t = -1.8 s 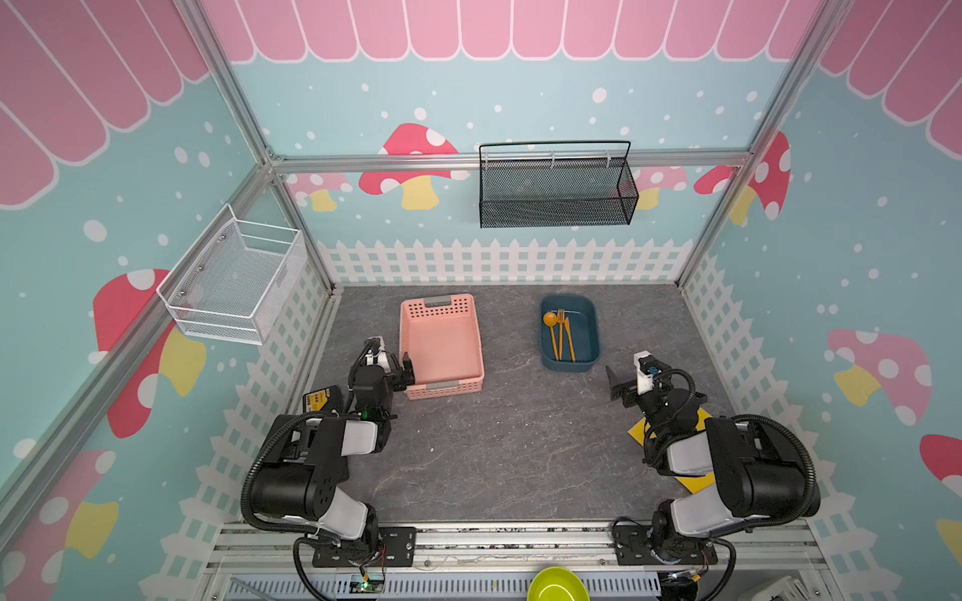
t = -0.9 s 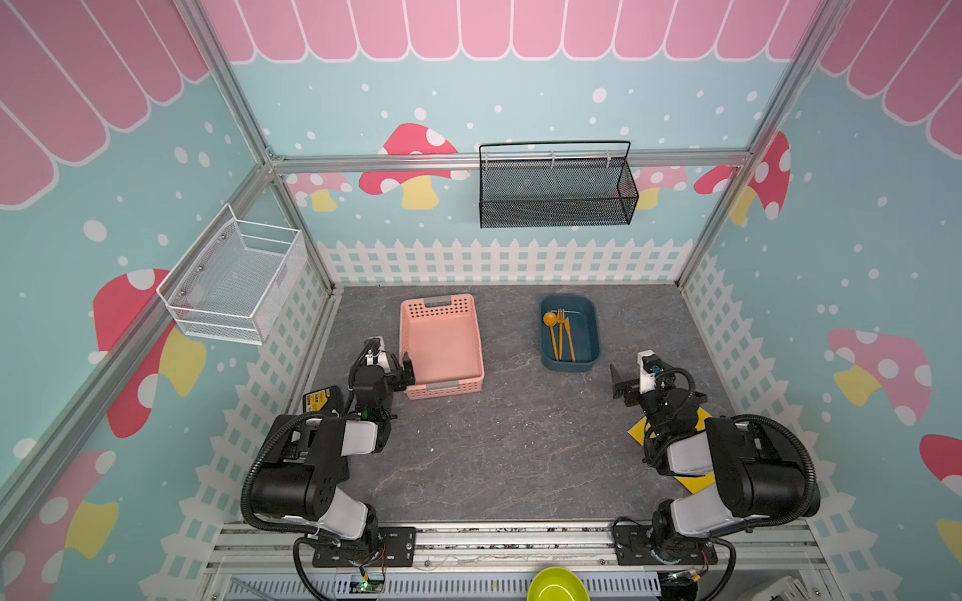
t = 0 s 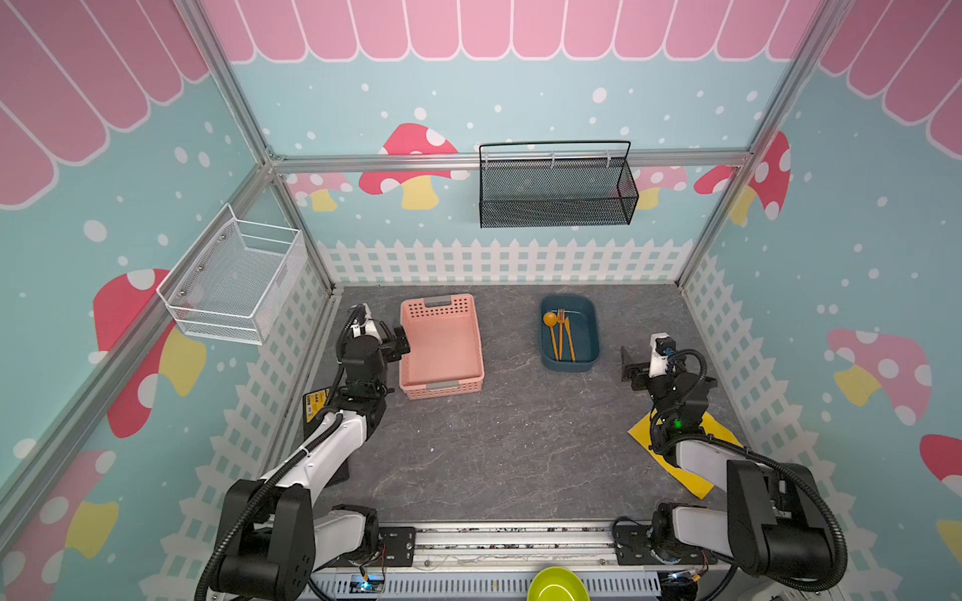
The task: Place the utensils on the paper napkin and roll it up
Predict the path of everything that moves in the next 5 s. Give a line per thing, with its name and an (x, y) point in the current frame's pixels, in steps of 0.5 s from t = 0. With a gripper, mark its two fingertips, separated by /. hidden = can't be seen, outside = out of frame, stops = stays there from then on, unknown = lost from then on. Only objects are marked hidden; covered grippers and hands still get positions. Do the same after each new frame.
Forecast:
yellow paper napkin: (685, 442) (685, 442) (685, 442) (685, 442) (680, 441) (652, 439) (611, 442) (576, 443) (555, 441) (540, 439) (538, 439)
robot's left gripper: (356, 330)/(396, 322) (380, 311)/(420, 308) (391, 332)/(429, 331) (390, 330)/(429, 329) (397, 329)/(434, 329) stops
robot's right gripper: (623, 348)/(660, 344) (624, 353)/(651, 358) (614, 385)/(638, 396) (620, 411)/(648, 428) (619, 420)/(644, 438) (590, 423)/(611, 437) (551, 428)/(571, 443) (513, 426)/(533, 440) (490, 426)/(511, 438) (481, 422)/(502, 434) (478, 425)/(500, 435)

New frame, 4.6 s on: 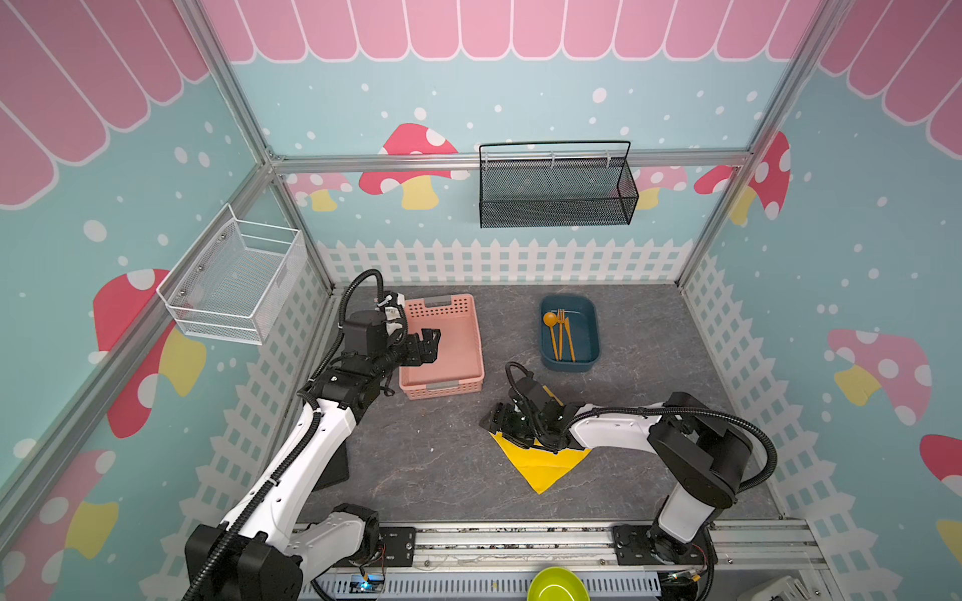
robot's left gripper: (402, 333)/(438, 333) (401, 332)/(437, 332) (404, 333)/(441, 333) (406, 333)/(443, 334) (408, 340)/(446, 341) (402, 345)/(439, 346) stops
robot's right gripper: (481, 423)/(502, 434) (478, 426)/(500, 435) (478, 428)/(500, 438) (479, 426)/(503, 434) (484, 387)/(508, 389) (520, 336)/(544, 337) (539, 320)/(558, 320) (546, 325)/(556, 325) stops

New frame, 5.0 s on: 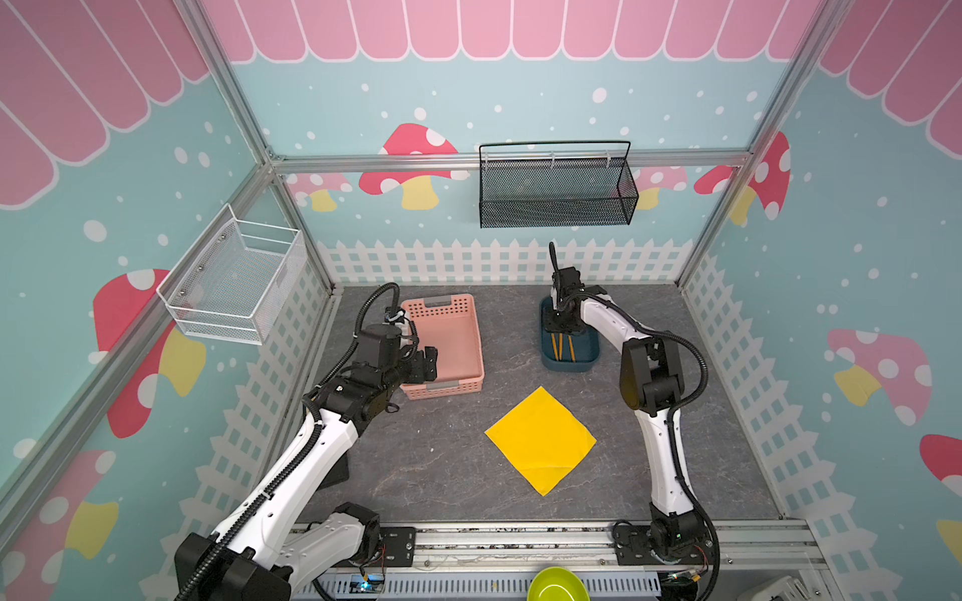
orange plastic spoon: (552, 332) (552, 332) (552, 332) (553, 332) (556, 329) (559, 325) (564, 327) (559, 349) (548, 398) (540, 418) (535, 430)
robot's right gripper: (550, 327)/(555, 327) (550, 332)/(555, 332) (551, 333)/(556, 333) (552, 333)/(555, 333) (552, 328)/(554, 328) (555, 319)/(557, 319) (563, 322)/(565, 323) (560, 341)/(563, 341) (543, 395)/(545, 395) (536, 417)/(538, 417) (533, 425)/(535, 425)

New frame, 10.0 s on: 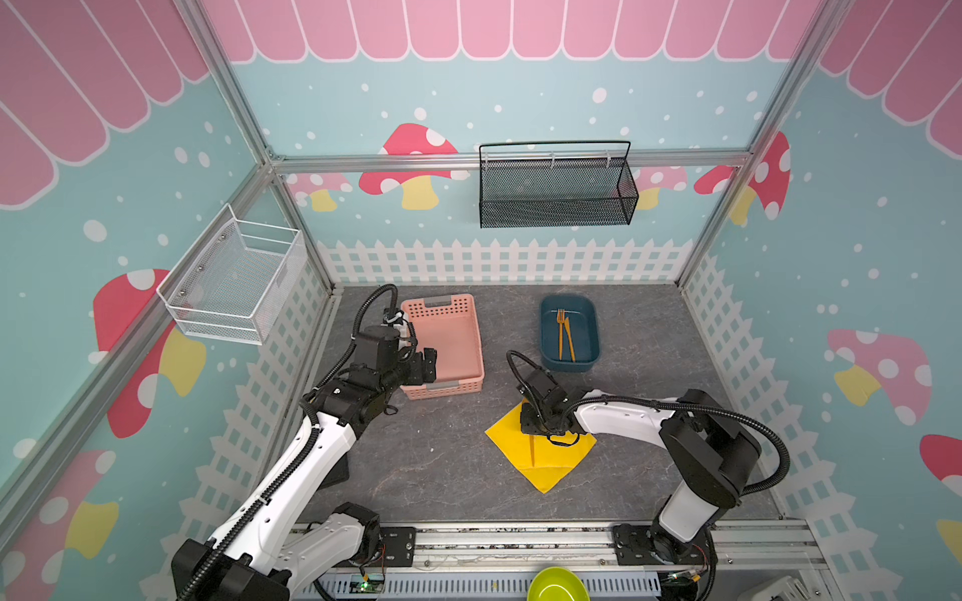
robot's left gripper: (396, 352)/(434, 353) (396, 352)/(434, 353) (396, 352)/(434, 353) (397, 353)/(435, 354) (404, 346)/(442, 347) (410, 329)/(447, 333) (410, 340)/(446, 344) (406, 337)/(443, 341) stops
robot's right gripper: (528, 423)/(532, 424) (529, 423)/(532, 424) (529, 423)/(533, 424) (530, 414)/(539, 415) (542, 374)/(552, 375) (556, 335)/(564, 336) stops

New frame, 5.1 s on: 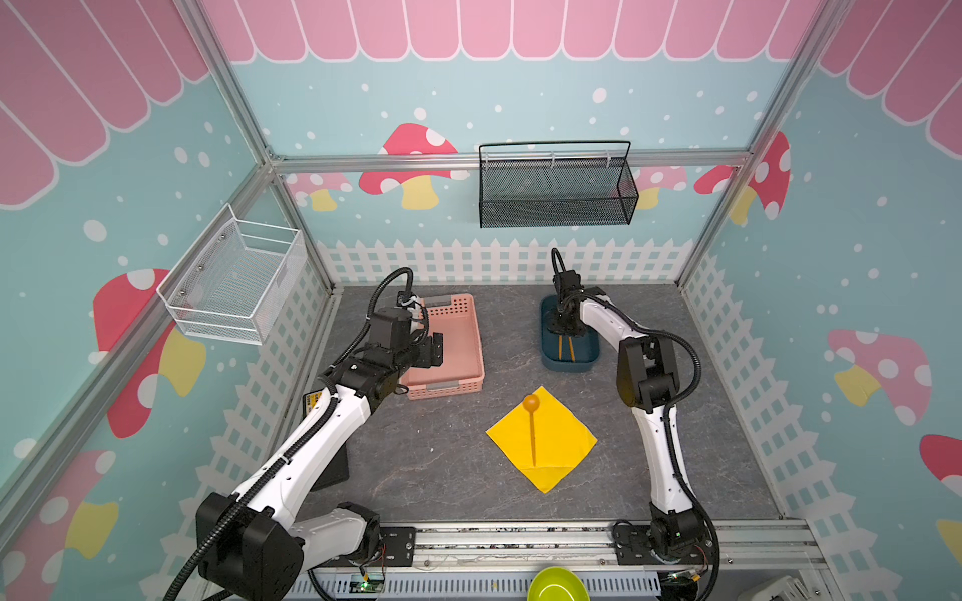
orange plastic fork: (561, 332) (561, 332) (561, 332) (564, 324) (562, 340) (550, 375) (552, 404) (552, 422) stops
robot's right gripper: (558, 330)/(563, 331) (559, 329)/(562, 330) (560, 329)/(563, 330) (563, 312)/(566, 313) (562, 330)/(565, 330) (545, 368)/(547, 368) (550, 405)/(552, 406) (547, 413)/(549, 413) (546, 418)/(548, 419) stops

